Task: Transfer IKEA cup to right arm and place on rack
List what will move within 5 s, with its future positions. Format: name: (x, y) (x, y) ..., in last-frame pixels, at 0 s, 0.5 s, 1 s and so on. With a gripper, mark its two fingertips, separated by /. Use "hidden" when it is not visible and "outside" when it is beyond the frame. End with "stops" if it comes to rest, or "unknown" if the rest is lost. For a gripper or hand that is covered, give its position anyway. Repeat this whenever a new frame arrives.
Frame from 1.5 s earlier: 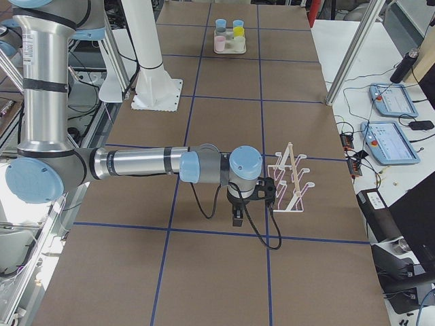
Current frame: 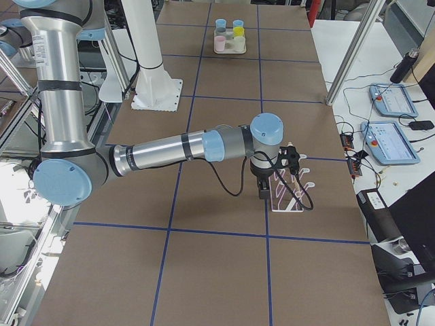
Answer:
light blue cup: (238, 27) (238, 27) (238, 27) (238, 26) (238, 26) (237, 25) (244, 20) (259, 8) (269, 5) (272, 14) (275, 23)
robot's left gripper: outside (248, 3)/(247, 7) (243, 13)/(242, 18) (242, 17)/(241, 21) (240, 20)/(239, 23) (239, 22)/(238, 23) (241, 15)/(241, 15) outside outside (272, 7)/(272, 7) (271, 21)/(272, 21)
robot's right gripper: (258, 174)/(261, 196) (263, 154)/(266, 175) (265, 143)/(268, 163) (264, 139)/(267, 159) (264, 137)/(267, 158) (263, 137)/(266, 157) (264, 131)/(267, 152) (273, 118)/(277, 138) (280, 101)/(283, 120) (282, 88)/(284, 106) (280, 70)/(279, 89)

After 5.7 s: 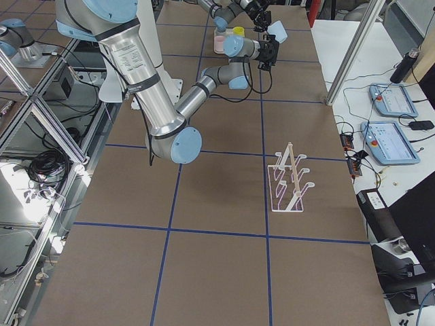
light blue cup: (277, 32) (273, 31) (269, 30) (265, 36) (263, 39) (261, 41) (261, 42) (263, 42) (265, 43) (278, 48) (298, 59)
robot's left gripper: (272, 34)/(273, 33) (271, 29)/(271, 28) (264, 33)/(264, 33) (258, 38)/(258, 37) (254, 41)/(254, 41) (252, 43)/(252, 42) (252, 44)/(253, 44) (253, 45)/(253, 44) (249, 49)/(255, 39) (247, 50)/(257, 33) (247, 43)/(256, 26)
robot's right gripper: (278, 45)/(274, 65) (275, 35)/(270, 54) (269, 31)/(264, 50) (268, 31)/(264, 49) (267, 32)/(263, 50) (266, 32)/(262, 51) (266, 33)/(261, 51) (266, 33)/(261, 50) (268, 35)/(265, 48) (283, 35)/(279, 49) (305, 51)/(300, 67)

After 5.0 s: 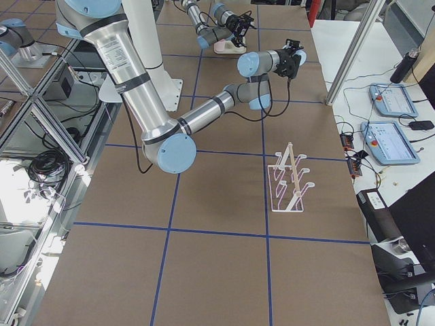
light blue cup: (298, 57) (298, 87) (299, 118) (299, 147) (285, 172) (283, 174) (282, 174) (284, 175) (287, 176) stops
robot's left gripper: (247, 44)/(255, 27) (254, 31)/(261, 16) (260, 22)/(267, 9) (261, 13)/(265, 3) (266, 7)/(268, 2) (268, 1)/(268, 1) stops
robot's right gripper: (303, 50)/(299, 65) (315, 76)/(312, 93) (314, 105)/(313, 123) (304, 141)/(306, 157) (293, 166)/(296, 181) (289, 172)/(293, 186) (290, 168)/(292, 181) (289, 169)/(290, 181) (297, 170)/(298, 182) (295, 170)/(297, 183) (292, 171)/(293, 183)

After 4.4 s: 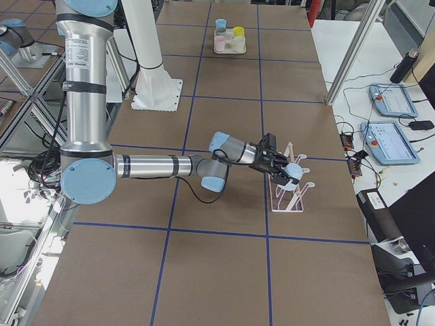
light blue cup: (290, 177) (288, 178) (286, 179) (283, 180) (283, 183) (282, 186) stops
yellow cup: (239, 33) (239, 33) (239, 33) (239, 33) (239, 33) (239, 33) (239, 33) (239, 33) (239, 33) (243, 28) (252, 18)
robot's left gripper: outside/(269, 2) (269, 0)/(269, 2) (269, 0)/(269, 2) (269, 0)/(269, 2) outside/(269, 1) (268, 2)/(267, 6) (261, 5)/(257, 11) (251, 16)/(246, 22) (244, 24)/(239, 29) (240, 29)/(238, 31) (243, 25)/(243, 25)
robot's right gripper: (296, 170)/(298, 182) (293, 171)/(294, 183) (290, 173)/(291, 185) (290, 174)/(291, 186) (287, 167)/(290, 184) (287, 155)/(291, 173) (283, 133)/(286, 154) (283, 102)/(281, 125) (286, 81)/(282, 104) (288, 75)/(283, 99) (288, 73)/(283, 96)

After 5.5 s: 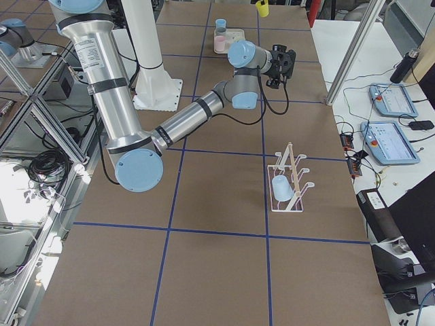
yellow cup: (262, 7) (278, 3) (277, 8) (276, 14) (272, 19) (264, 24) (257, 30) (255, 31) (254, 32) (255, 32) (258, 32)
robot's left gripper: (263, 4)/(263, 4) outside (281, 10)/(281, 10) (277, 19)/(277, 18) (267, 24)/(267, 23) (256, 30)/(256, 29) (251, 33)/(251, 33) (249, 34)/(250, 33) (246, 35)/(247, 35) (246, 35)/(246, 34) (243, 37)/(248, 29)
robot's right gripper: (288, 59)/(283, 82) (283, 48)/(279, 70) (275, 36)/(271, 56) (269, 31)/(264, 51) (265, 23)/(260, 43) (262, 21)/(257, 41) (261, 21)/(256, 41) (259, 22)/(254, 41) (259, 22)/(254, 42) (259, 23)/(255, 41) (260, 25)/(257, 39)

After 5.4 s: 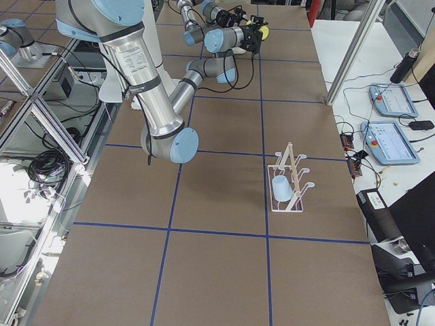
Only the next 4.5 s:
yellow cup: (260, 32) (289, 53) (317, 73) (319, 114) (319, 137) (319, 154) (318, 172) (316, 177) (314, 181) (312, 185)
robot's left gripper: (240, 37)/(248, 19) (244, 34)/(252, 15) (253, 29)/(259, 14) (261, 23)/(265, 12) (258, 23)/(261, 16) (255, 23)/(257, 19) stops
robot's right gripper: (269, 24)/(266, 38) (292, 34)/(288, 50) (322, 63)/(320, 79) (329, 111)/(331, 125) (332, 144)/(336, 157) (332, 162)/(337, 175) (327, 166)/(331, 178) (322, 170)/(326, 182) (320, 175)/(324, 186) (319, 177)/(323, 189)

